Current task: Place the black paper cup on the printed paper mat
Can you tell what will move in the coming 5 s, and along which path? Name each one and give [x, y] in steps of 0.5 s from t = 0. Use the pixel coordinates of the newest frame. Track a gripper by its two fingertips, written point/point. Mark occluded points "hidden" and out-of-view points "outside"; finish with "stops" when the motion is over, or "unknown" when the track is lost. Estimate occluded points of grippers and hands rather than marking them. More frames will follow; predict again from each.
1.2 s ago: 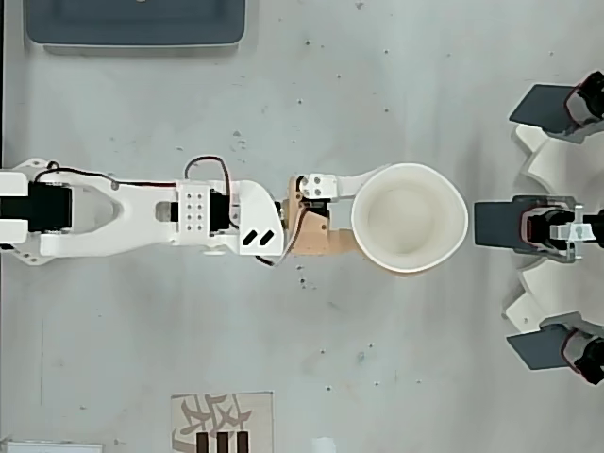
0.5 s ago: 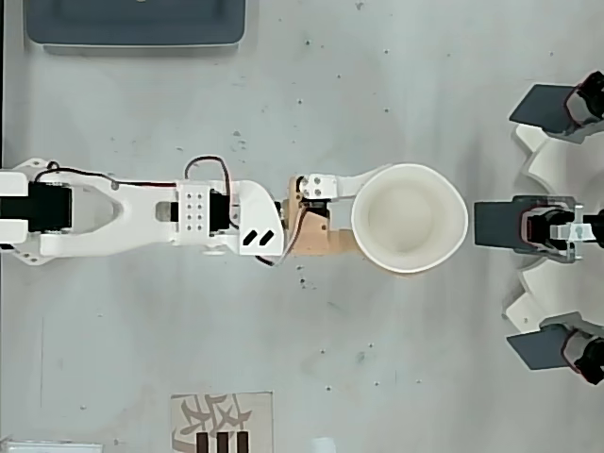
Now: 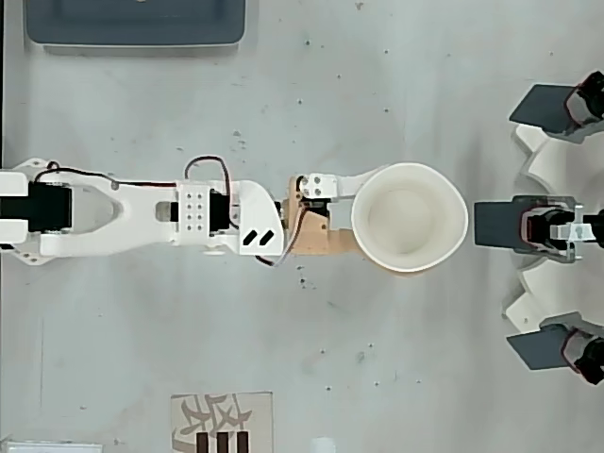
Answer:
black paper cup with white interior: [407, 218] [388, 218] [336, 220] [290, 266] [248, 314] [225, 372] [203, 429] hidden hidden [218, 451] [219, 451]
gripper: [410, 223]/[410, 216] [390, 222]/[390, 216] [338, 227]/[338, 221] [285, 268]/[286, 261] [250, 324]/[253, 317] [214, 388]/[219, 381] [200, 451]/[208, 445] outside outside outside outside

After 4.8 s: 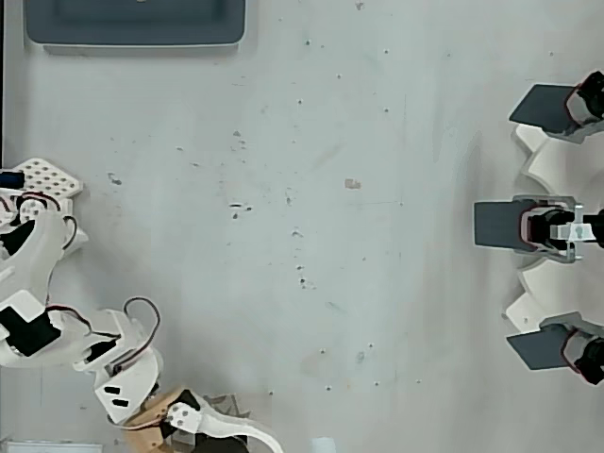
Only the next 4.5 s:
gripper: outside outside/[228, 447] outside/[202, 422] [177, 413]/[228, 362] [261, 300]/[279, 242] [308, 229]/[309, 189] [373, 217]/[373, 187] [413, 217]/[413, 195] [436, 217]/[436, 205] [435, 221]/[435, 211]

